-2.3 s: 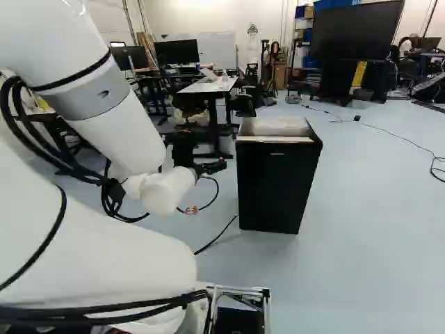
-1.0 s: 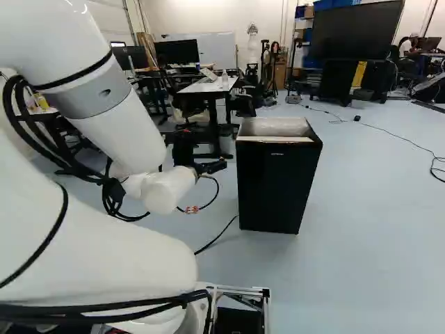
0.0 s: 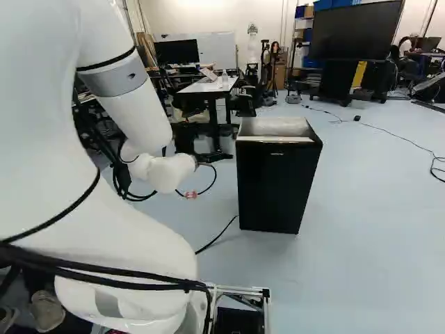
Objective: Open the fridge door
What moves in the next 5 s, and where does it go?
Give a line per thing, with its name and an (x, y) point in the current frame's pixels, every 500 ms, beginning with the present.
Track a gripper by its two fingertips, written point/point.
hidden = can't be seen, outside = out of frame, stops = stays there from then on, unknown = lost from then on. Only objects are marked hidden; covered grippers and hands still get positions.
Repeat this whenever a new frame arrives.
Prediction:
robot's right gripper: (191, 152)/(220, 153) (189, 147)/(217, 149) (192, 147)/(218, 151) (200, 149)/(224, 155) (209, 150)/(231, 158) (218, 151)/(239, 160) (225, 152)/(244, 163) (229, 152)/(246, 164) (229, 149)/(246, 161) (232, 147)/(248, 160) (237, 148)/(253, 160)

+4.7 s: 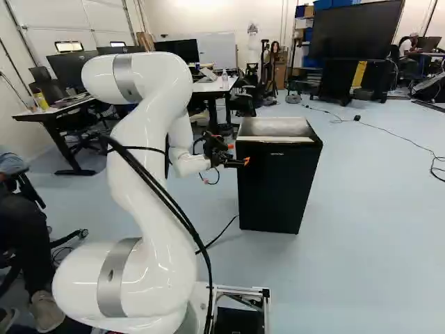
black mini fridge door: (276, 185) (277, 185) (277, 189) (277, 193) (278, 196) (280, 199) (282, 202) (282, 202) (282, 202) (283, 203) (285, 204)
robot's right gripper: (234, 147)/(250, 159) (239, 149)/(255, 161) (241, 154)/(257, 167) (242, 160)/(259, 174) (245, 168)/(262, 184) (242, 177)/(260, 194) (247, 183)/(263, 203) (252, 187)/(265, 211) (241, 187)/(256, 209) (241, 181)/(252, 203) (250, 178)/(256, 203)

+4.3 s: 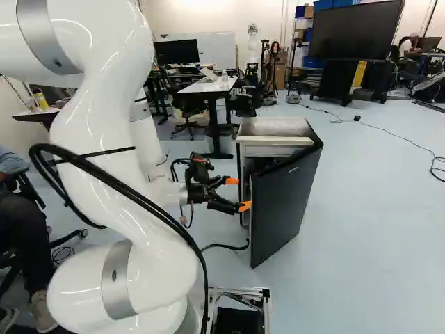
black mini fridge door: (282, 202) (284, 204) (287, 205) (290, 207) (291, 208) (291, 208) (291, 208) (291, 208) (293, 211) (298, 215) (303, 218)
robot's right gripper: (240, 183)/(253, 205) (244, 178)/(252, 201) (259, 181)/(262, 208) (273, 188)/(273, 217) (276, 189)/(275, 219) (269, 193)/(271, 223) (264, 188)/(267, 217) (274, 185)/(274, 214) (290, 185)/(287, 215) (307, 187)/(302, 219) (311, 184)/(308, 216)

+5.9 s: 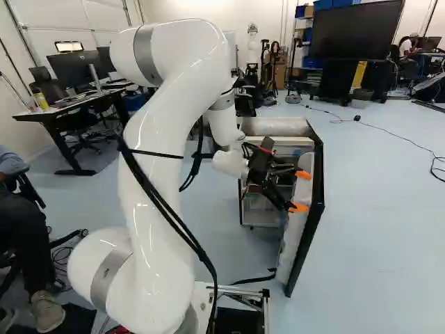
black mini fridge door: (303, 218) (312, 219) (319, 221) stops
robot's right gripper: (311, 180)/(308, 211) (324, 180)/(318, 211) (340, 187)/(332, 220) (327, 189)/(321, 223) (307, 181)/(309, 213) (292, 175)/(299, 204) (291, 174)/(299, 202) (288, 171)/(298, 198) (281, 165)/(294, 190) (268, 157)/(286, 179) (249, 151)/(272, 167)

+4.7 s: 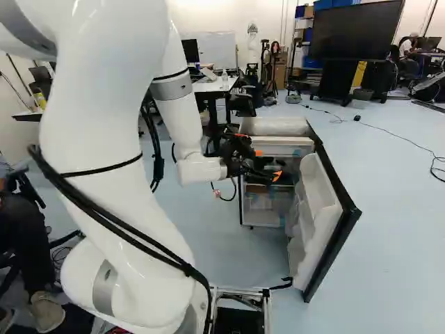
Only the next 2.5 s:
robot's right gripper: (262, 154)/(282, 174) (240, 149)/(264, 164) (219, 150)/(247, 159) (204, 154)/(234, 158) (195, 157)/(226, 159) (191, 159)/(222, 160)

